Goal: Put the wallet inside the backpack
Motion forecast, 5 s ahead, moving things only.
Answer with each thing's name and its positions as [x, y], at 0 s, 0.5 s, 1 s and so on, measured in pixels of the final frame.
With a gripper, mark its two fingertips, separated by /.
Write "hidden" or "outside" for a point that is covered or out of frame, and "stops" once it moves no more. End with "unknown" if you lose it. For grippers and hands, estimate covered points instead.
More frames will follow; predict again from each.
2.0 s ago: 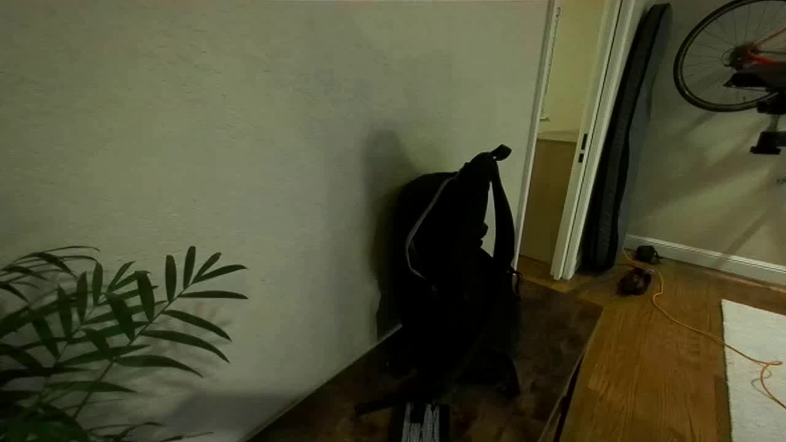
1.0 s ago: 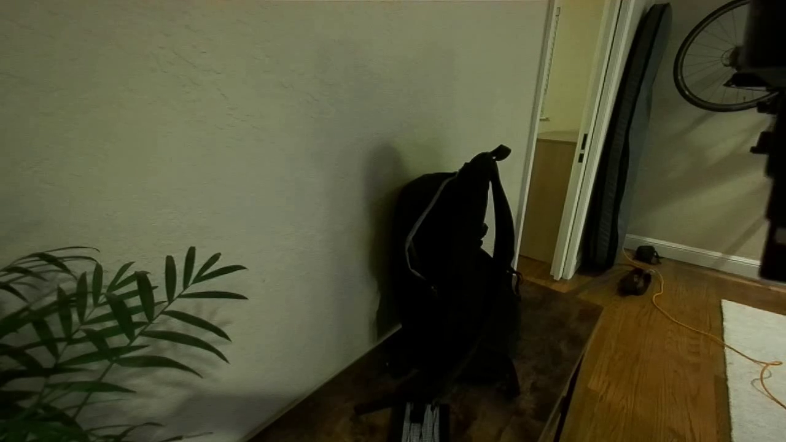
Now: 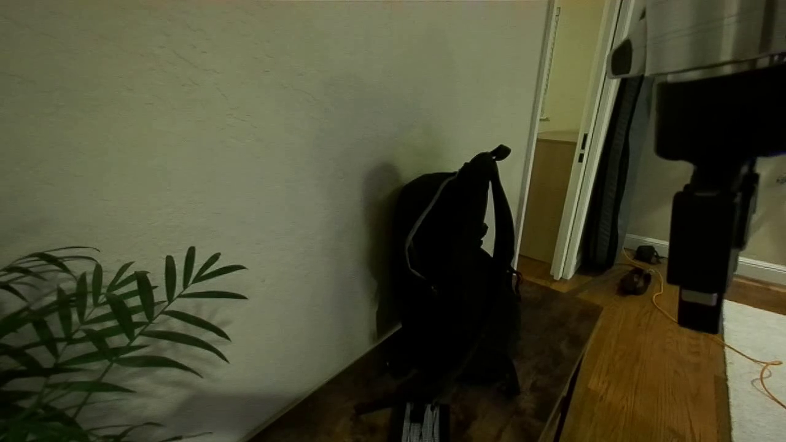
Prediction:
gripper: [712, 268]/[693, 321] [639, 332]/[603, 379] [601, 381]/[557, 420] [597, 392]/[552, 431] [596, 391]/[551, 430] [596, 391]/[551, 430] [595, 392]/[551, 430] [585, 393]/[539, 428] [569, 398]/[523, 430] [561, 405]/[513, 438] [549, 411]/[501, 441]

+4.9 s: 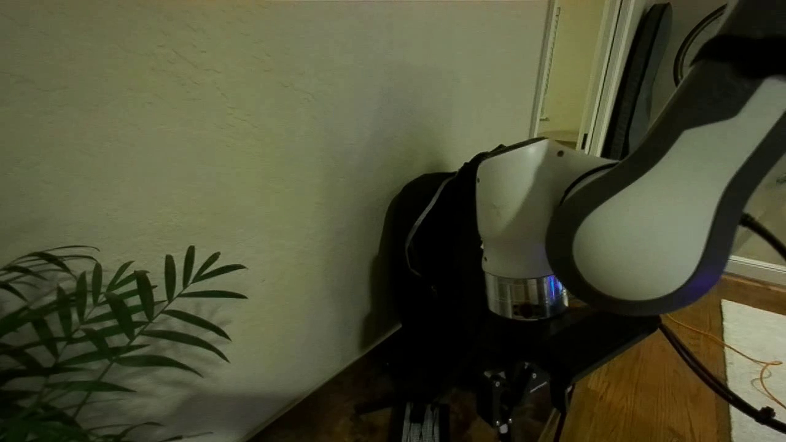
black wallet with gray stripes: [420, 427] [420, 427] [420, 427] [420, 427] [420, 427] [417, 427] [414, 426] [424, 432] [451, 424] [465, 403] [461, 414]
gripper: [556, 408]/[508, 440] [523, 421]/outside [493, 430]/outside [474, 426]/[422, 433] [453, 433]/[420, 437] [434, 432]/[426, 433] [432, 430]/[431, 431] [449, 436]/[448, 436] [472, 418]/[470, 418] [473, 382]/[472, 383] [452, 388]/[451, 390]

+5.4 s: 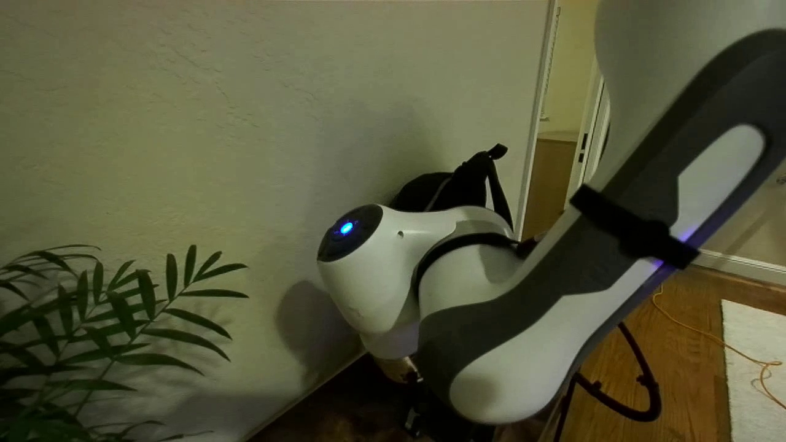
black wallet with gray stripes: [451, 436] [451, 436] [454, 424] [458, 421] [461, 419] [461, 419] [461, 419] [464, 422] [474, 421] [474, 396] [460, 341]
gripper: [452, 418]/[451, 419] [454, 414]/[448, 424] [459, 387]/[435, 421] [465, 361]/[430, 403] [473, 373]/[446, 415] [474, 383]/[451, 421] [458, 405]/[447, 427] [454, 416]/[451, 423] [471, 422]/[468, 429] [468, 387]/[464, 394] [451, 329]/[445, 334]

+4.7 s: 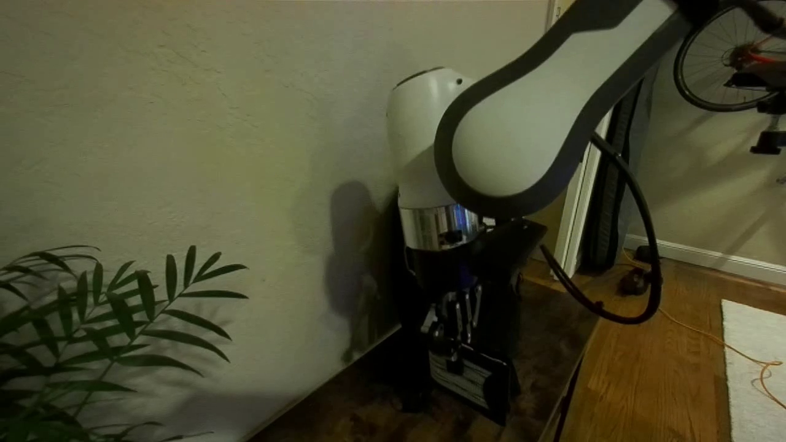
black wallet with gray stripes: [469, 378] [452, 309] [437, 255] [439, 239] [440, 223] [438, 212] [431, 211] [432, 230] hidden hidden hidden
gripper: [460, 363]/[455, 369] [446, 296]/[440, 301] [436, 240]/[429, 244] [438, 205]/[429, 207] [444, 198]/[435, 199] [439, 192]/[431, 192] [432, 185]/[425, 184] [438, 199]/[431, 198] [447, 197]/[421, 196] [446, 205]/[397, 206] [440, 221]/[388, 230]

